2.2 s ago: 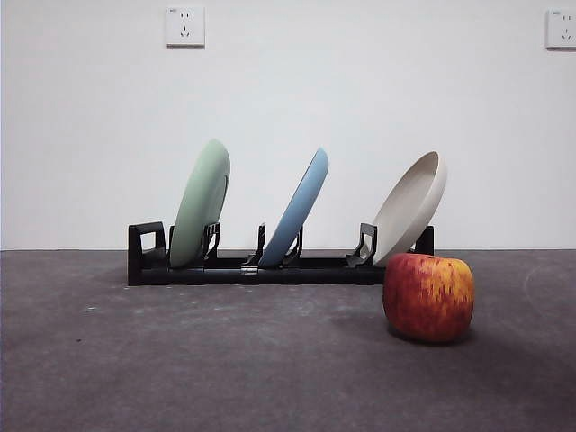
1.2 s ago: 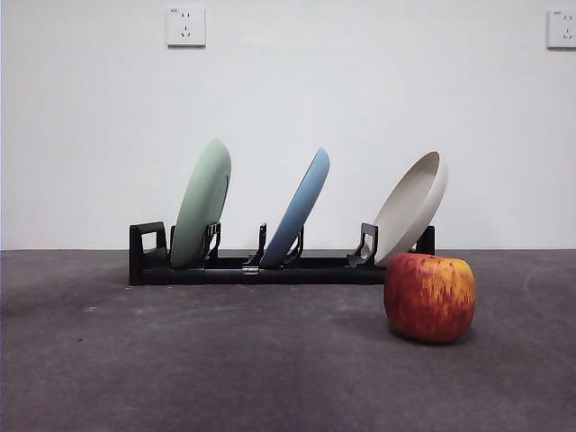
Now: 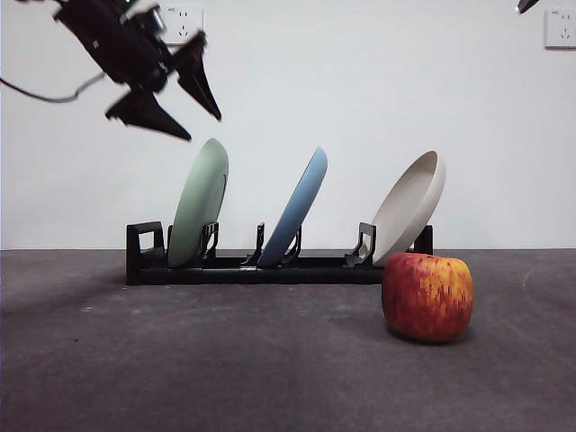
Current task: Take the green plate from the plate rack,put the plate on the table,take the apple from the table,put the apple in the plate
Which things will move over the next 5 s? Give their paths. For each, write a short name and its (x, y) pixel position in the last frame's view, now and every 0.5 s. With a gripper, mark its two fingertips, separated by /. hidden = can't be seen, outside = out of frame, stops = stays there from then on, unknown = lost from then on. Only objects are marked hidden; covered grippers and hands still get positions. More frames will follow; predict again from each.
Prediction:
green plate: (201, 203) (200, 202) (200, 107) (131, 2) (178, 99) (226, 259) (232, 318) stops
red-yellow apple: (429, 297) (429, 297) (429, 297) (429, 297) (429, 297) (429, 297) (429, 297) (429, 297) (431, 297) (436, 291) (270, 171)
left gripper: (191, 139)/(220, 119) (212, 149)/(222, 148) (216, 65)/(227, 65) outside (256, 97)/(265, 102) (274, 249)/(281, 257) (274, 280)/(314, 308) outside outside outside outside
right gripper: (517, 10)/(520, 13) (517, 10)/(520, 14) (516, 13)/(519, 16) (516, 13)/(519, 16) (516, 13)/(520, 16) (517, 13)/(520, 16) (497, 13)/(556, 45) (413, 124)/(492, 151) (386, 288)/(477, 288) (391, 321)/(478, 303) (220, 195)/(298, 198)

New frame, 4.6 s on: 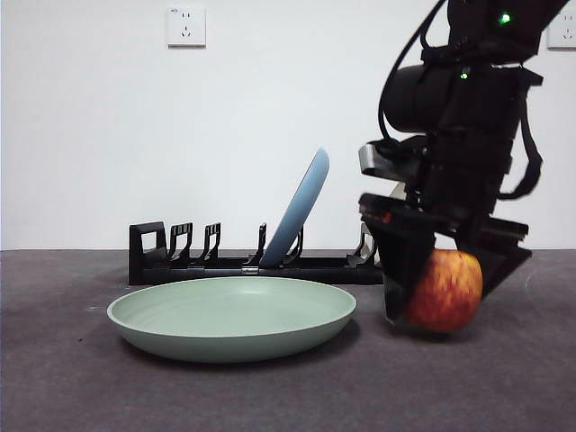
red-yellow apple: (437, 290) (246, 157) (247, 282) (246, 287) stops
right gripper: (392, 322)/(478, 301) (195, 180)/(273, 185) (203, 318)/(281, 300) (203, 324)/(282, 304) (187, 309)/(282, 301) (213, 95)/(301, 124) outside outside (492, 101)/(498, 110) stops

